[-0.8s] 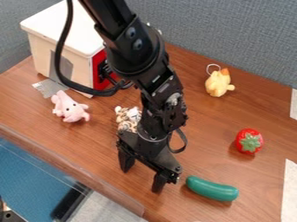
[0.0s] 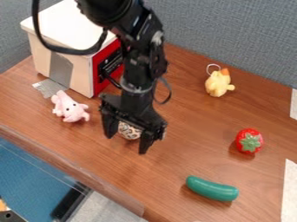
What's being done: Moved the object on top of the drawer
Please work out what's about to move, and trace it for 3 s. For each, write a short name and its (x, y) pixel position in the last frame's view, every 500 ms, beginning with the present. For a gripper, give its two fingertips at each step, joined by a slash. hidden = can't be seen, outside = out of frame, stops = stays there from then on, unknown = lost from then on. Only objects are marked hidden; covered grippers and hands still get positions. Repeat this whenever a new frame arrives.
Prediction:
leopard plush toy: (133, 123) (137, 110) (140, 96) (144, 82) (127, 33) (110, 27) (92, 20)
black robot gripper: (109, 137)/(142, 152) (115, 122)/(143, 134) (121, 107)/(144, 116) (127, 92)/(145, 98) (112, 44)/(129, 48) (93, 36)/(115, 42) (74, 28)/(102, 35)

